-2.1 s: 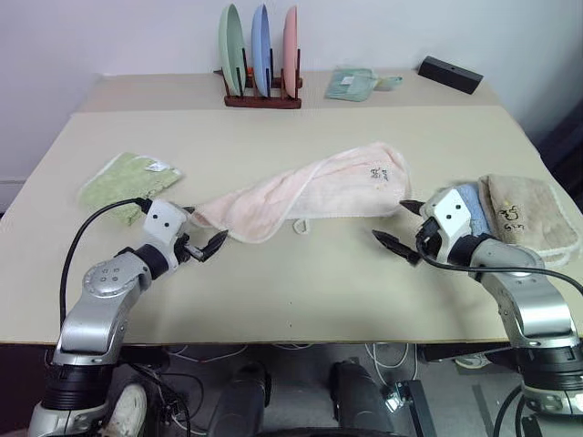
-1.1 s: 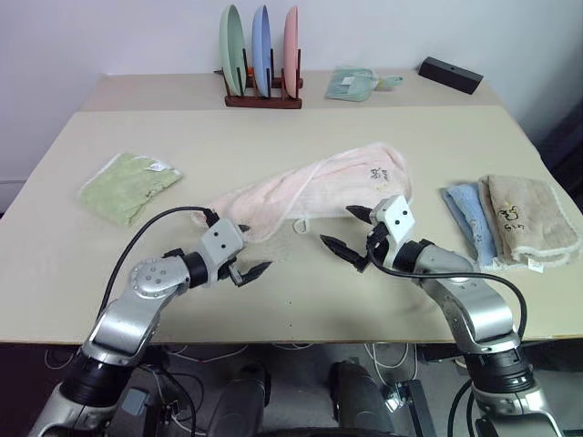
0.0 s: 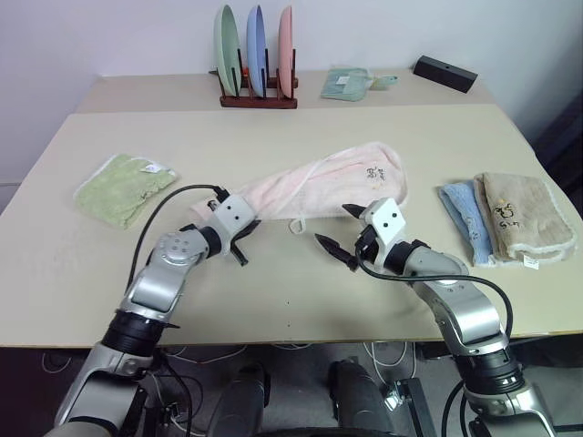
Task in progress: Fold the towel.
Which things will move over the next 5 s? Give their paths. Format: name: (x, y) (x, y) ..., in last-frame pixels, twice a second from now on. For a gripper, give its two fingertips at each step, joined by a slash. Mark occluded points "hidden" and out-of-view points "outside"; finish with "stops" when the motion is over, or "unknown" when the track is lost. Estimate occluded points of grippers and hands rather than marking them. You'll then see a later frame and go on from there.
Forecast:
pink towel: (310, 189) (278, 216) (273, 218) (273, 218) (283, 182) (289, 92) (284, 212) (284, 228) (283, 220) (280, 218) (276, 216)
left gripper: (258, 218)/(261, 220) (179, 239)/(185, 244) (184, 242)/(189, 246) (184, 242)/(189, 246) (180, 180)/(185, 185) (155, 65)/(159, 70) (170, 231)/(175, 235) (173, 239)/(179, 244) (182, 207)/(187, 210) (166, 200)/(182, 206) (150, 192)/(176, 201)
right gripper: (342, 206)/(314, 234) (386, 171)/(363, 208) (376, 178)/(372, 223) (358, 213)/(360, 220) (387, 160)/(388, 166) (423, 65)/(424, 73) (400, 238)/(401, 243) (403, 233)/(405, 240) (384, 189)/(386, 196) (383, 204)/(374, 214) (382, 219)/(362, 232)

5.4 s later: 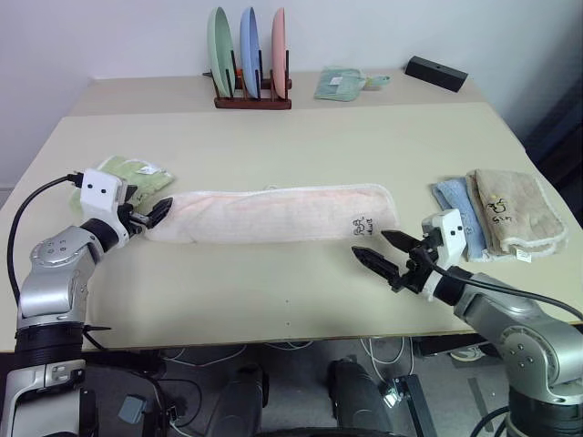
pink towel: (273, 215) (273, 215) (273, 215) (335, 215) (291, 219) (291, 219) (291, 219) (291, 219) (291, 219) (291, 219) (299, 219)
left gripper: (138, 187)/(172, 198) (188, 201)/(218, 219) (256, 217)/(280, 244) (252, 222)/(276, 248) (262, 214)/(285, 240) (260, 215)/(285, 240) (257, 218)/(281, 242) (237, 230)/(262, 242) (213, 244)/(240, 241) (219, 223)/(228, 219) (220, 225)/(226, 230)
right gripper: (381, 231)/(352, 247) (383, 225)/(365, 232) (383, 211)/(381, 217) (447, 198)/(445, 203) (328, 208)/(332, 216) (331, 206)/(331, 218) (347, 195)/(339, 203) (340, 185)/(332, 202) (326, 181)/(311, 214) (302, 195)/(285, 239) (302, 219)/(288, 265)

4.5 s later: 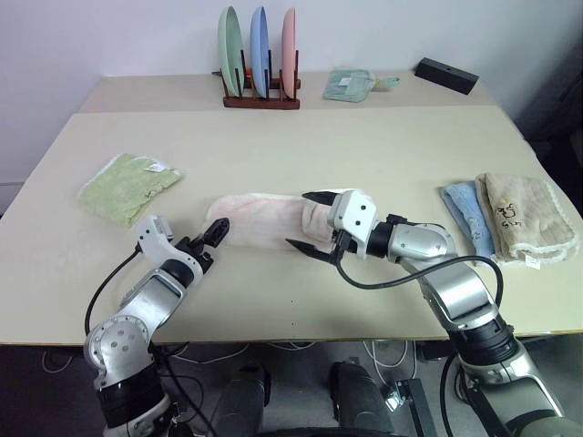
pink towel: (291, 219) (299, 219) (235, 208) (271, 218) (271, 219) (271, 219) (271, 221) (273, 221) (282, 222) (284, 209) (199, 135)
left gripper: (219, 223)/(228, 219) (220, 225)/(226, 230) (157, 177)/(161, 178) (304, 217)/(308, 219) (296, 228)/(312, 241) (229, 189)/(236, 192) (255, 211)/(260, 214) (241, 210)/(247, 211) (235, 225)/(245, 218) (266, 217)/(270, 213) (186, 130)/(191, 131)
right gripper: (302, 195)/(285, 239) (302, 219)/(288, 265) (306, 218)/(293, 263) (311, 216)/(294, 259) (314, 218)/(298, 260) (322, 208)/(321, 213) (294, 221)/(292, 224) (298, 207)/(287, 229) (301, 211)/(287, 256) (302, 213)/(289, 258) (306, 213)/(293, 258)

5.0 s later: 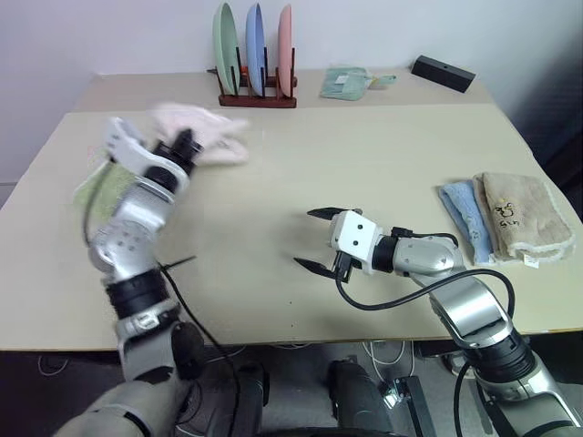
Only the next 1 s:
pink towel: (199, 135) (127, 176) (127, 178)
left gripper: (186, 130)/(191, 131) (115, 184)/(121, 186) (70, 186)/(76, 170)

